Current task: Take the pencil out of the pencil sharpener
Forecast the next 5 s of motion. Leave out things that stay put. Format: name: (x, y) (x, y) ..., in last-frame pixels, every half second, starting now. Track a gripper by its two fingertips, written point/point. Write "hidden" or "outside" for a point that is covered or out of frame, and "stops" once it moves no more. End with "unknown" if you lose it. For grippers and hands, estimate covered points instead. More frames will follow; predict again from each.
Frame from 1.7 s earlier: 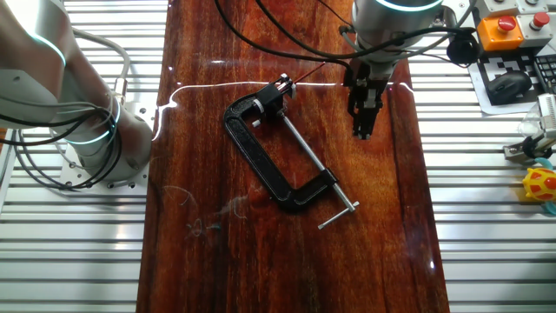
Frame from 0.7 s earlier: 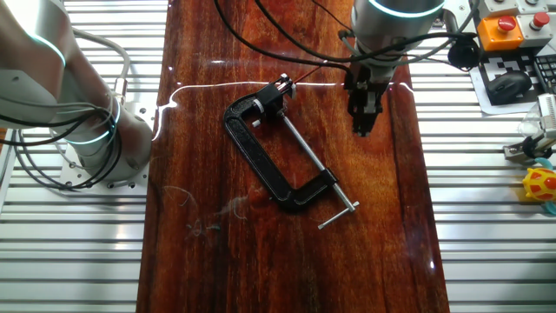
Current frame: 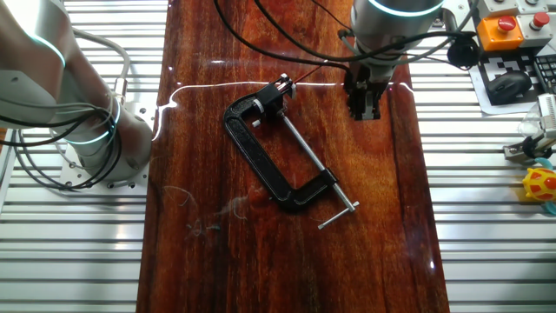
gripper: (353, 109)/(354, 119) (354, 114)/(354, 114) (354, 114)/(354, 114) (353, 115)/(353, 115) (353, 112)/(353, 112) (356, 109)/(356, 109) (357, 108)/(357, 108) (357, 104)/(357, 104) (354, 87)/(354, 87) (342, 68)/(342, 68) (341, 65)/(341, 65)

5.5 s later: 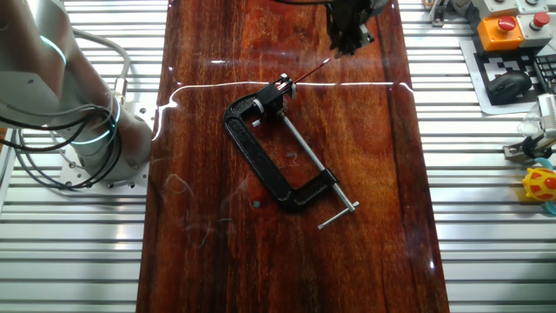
gripper: (331, 49)/(333, 53) (321, 42)/(330, 55) (320, 48)/(329, 61) (317, 58)/(327, 71) (315, 59)/(324, 72) (313, 59)/(323, 72) (310, 61)/(319, 74) (310, 64)/(319, 75) (312, 67)/(317, 73) (317, 69)/(319, 70) (327, 64)/(328, 66)

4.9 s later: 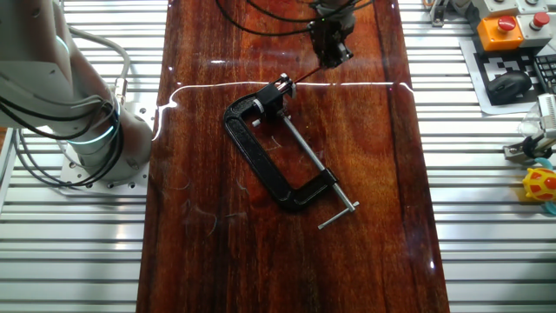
red pencil: (307, 75) (316, 69) (322, 63) (328, 57) (326, 50) (325, 48) (319, 51) (313, 55) (309, 58) (306, 62) (304, 68)
gripper: (325, 66)/(326, 67) (335, 59)/(336, 61) (343, 53)/(345, 55) (350, 46)/(351, 48) (348, 44)/(349, 45) (345, 45)/(346, 47) (336, 51)/(336, 53) (335, 51)/(336, 53) (331, 55)/(331, 57) (326, 59)/(327, 61) (325, 55)/(328, 62)

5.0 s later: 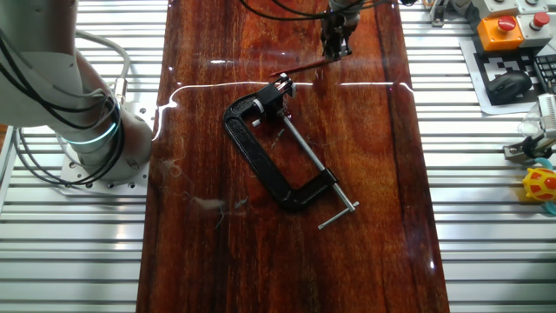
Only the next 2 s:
gripper: (325, 55)/(328, 62) (333, 59)/(333, 59) (334, 59)/(334, 59) (338, 67)/(338, 67) (347, 94)/(347, 94)

